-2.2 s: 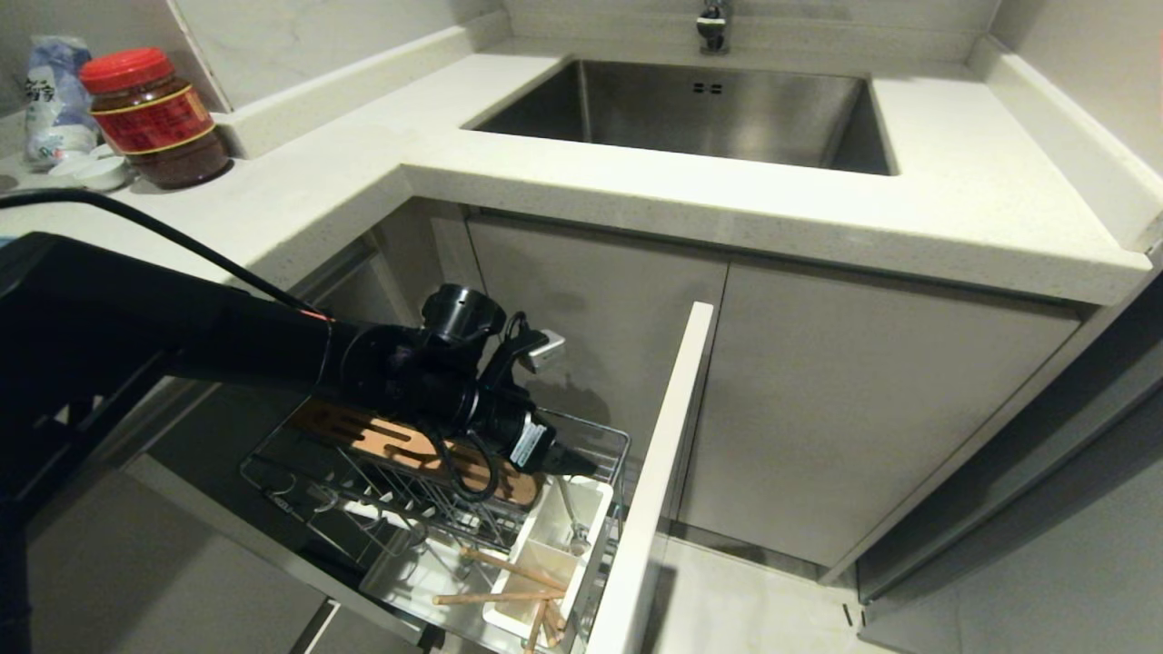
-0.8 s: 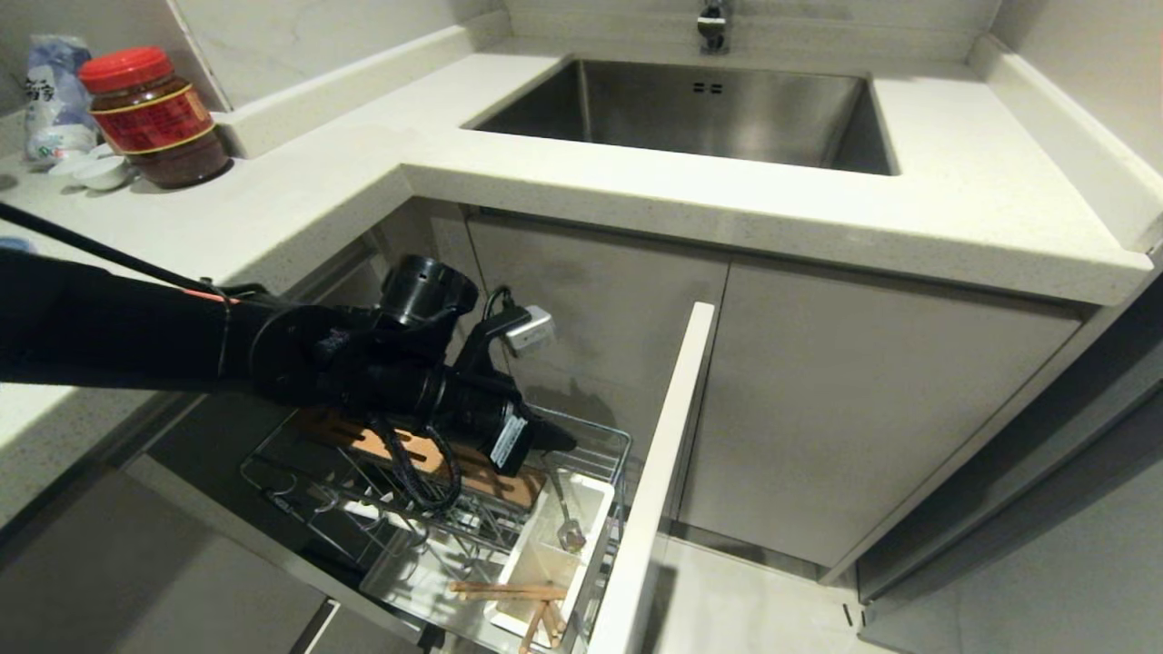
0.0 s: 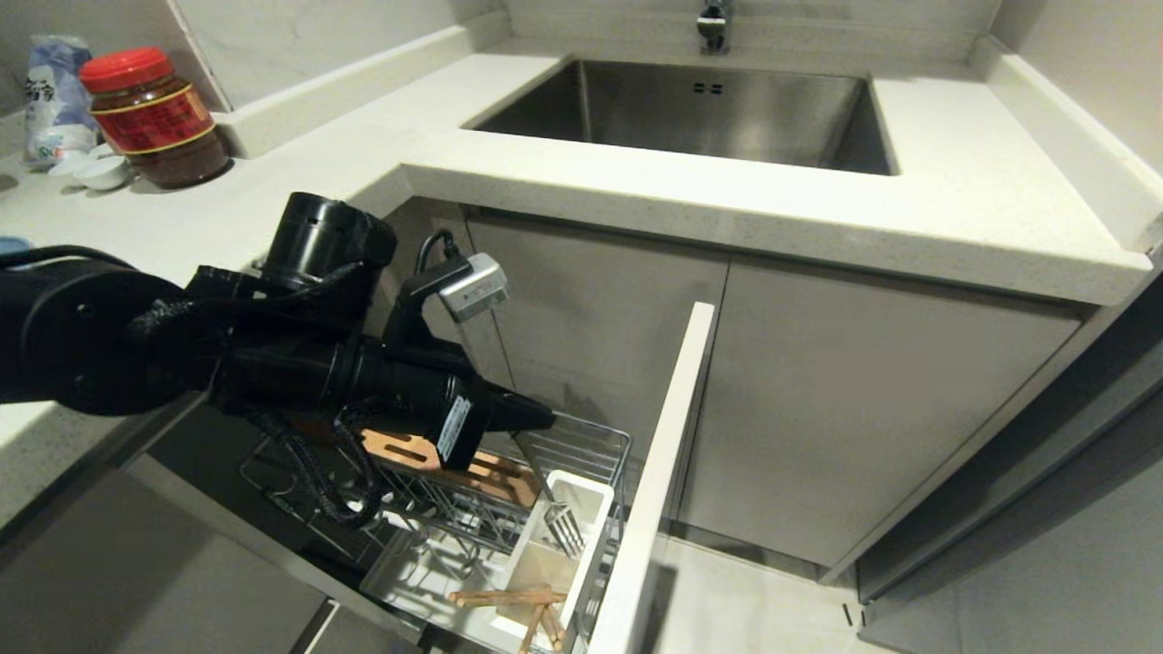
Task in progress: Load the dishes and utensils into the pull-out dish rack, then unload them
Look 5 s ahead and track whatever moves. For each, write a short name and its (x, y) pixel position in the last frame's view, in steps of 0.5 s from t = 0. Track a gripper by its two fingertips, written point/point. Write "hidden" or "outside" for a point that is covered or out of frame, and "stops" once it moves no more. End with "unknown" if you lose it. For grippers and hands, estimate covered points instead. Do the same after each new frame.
metal fork: (543, 478) (540, 463) (475, 390) (256, 224) hidden hidden hidden hidden hidden hidden hidden
robot's left gripper: (551, 423)/(553, 426) (532, 394)/(533, 397) (469, 334)/(471, 337) (177, 117)/(181, 118) outside stops

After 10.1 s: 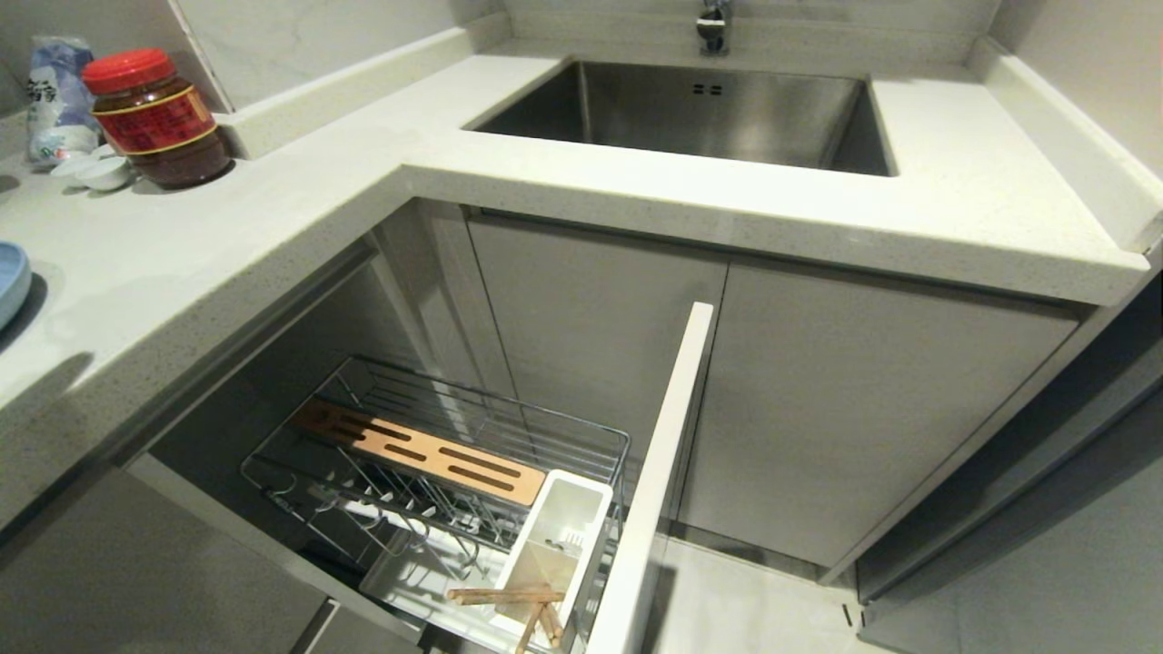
robot's left gripper: outside (339, 257)/(341, 256) (404, 484)/(411, 486) (389, 559)/(454, 591) (396, 587)/(475, 633) (407, 604)/(491, 652) (418, 607)/outside (425, 606)/(508, 648) (470, 617)/(487, 625) (475, 618)/(480, 620) (473, 605)/(478, 608)

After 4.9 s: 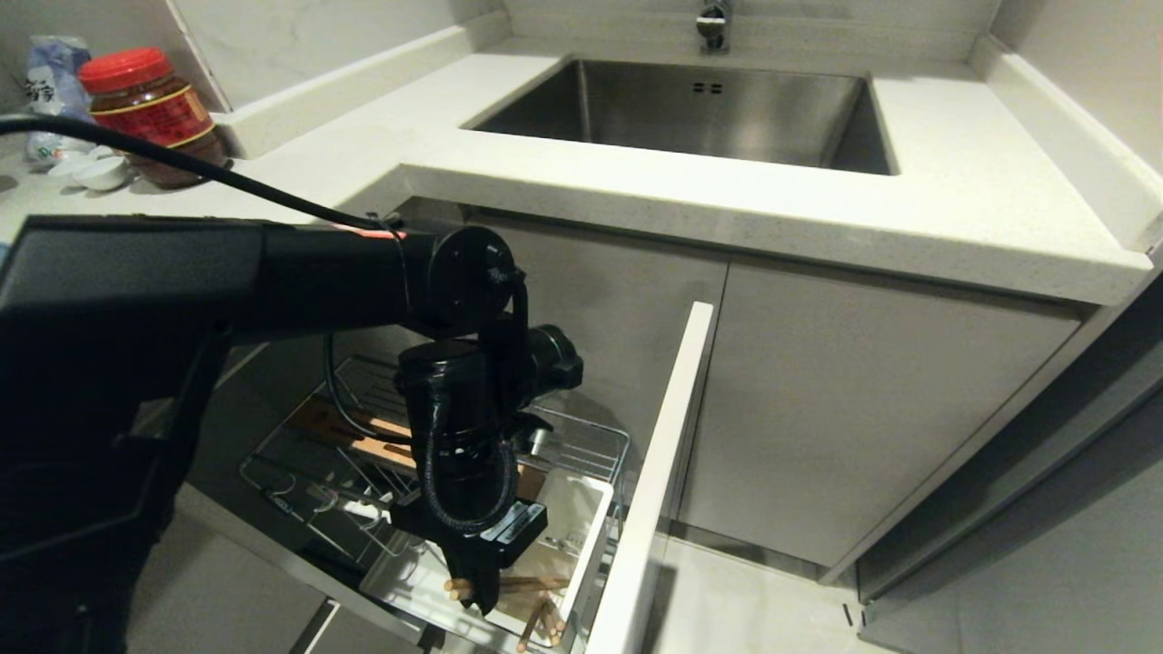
wooden chopstick: (505, 585) (480, 570) (449, 554) (398, 512) (230, 411) (84, 258) hidden hidden hidden (18, 274) hidden
wooden chopstick: (509, 589) (512, 568) (517, 559) (512, 572) stops
robot's left gripper: (475, 607)/(480, 610) (429, 594)/(433, 597) (403, 588)/(408, 591) (329, 563)/(333, 567) (146, 471)/(151, 475) outside outside outside outside outside outside

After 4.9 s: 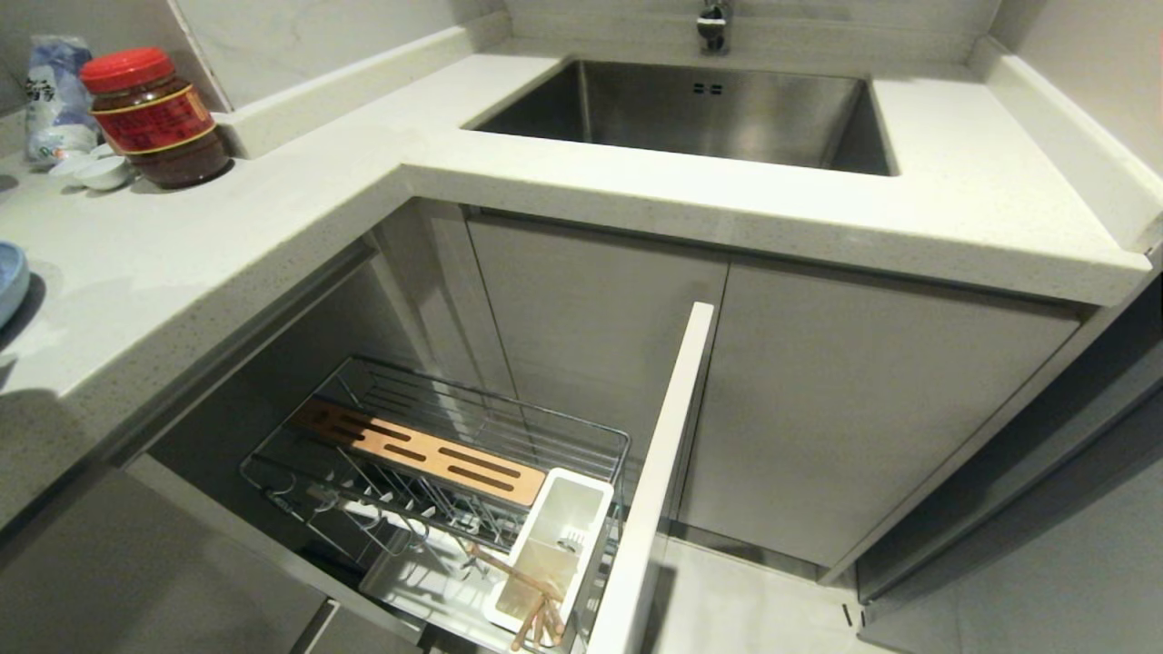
robot's left gripper: outside outside outside outside outside outside outside (59, 109)/(62, 108) (325, 381)/(327, 380) (347, 554)/(392, 566) (391, 598)/(474, 624)

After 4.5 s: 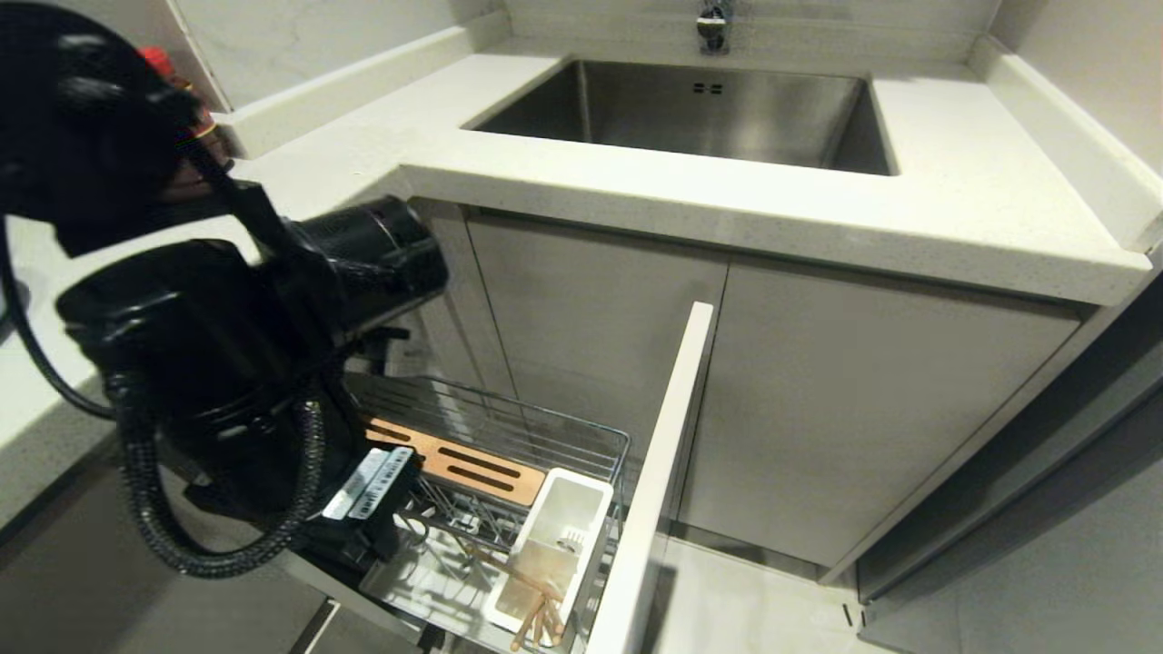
wooden chopstick: (512, 572) (512, 572) (512, 572) (512, 572) (511, 572) (508, 565) (448, 521) (345, 458) hidden hidden hidden
robot's left gripper: (343, 547)/(383, 557) (387, 598)/(469, 625) (427, 593)/(517, 607) (446, 593)/(511, 600) (487, 598)/(494, 598) (483, 593)/(491, 594) (410, 553)/(417, 556) (199, 492)/(206, 497) outside outside outside

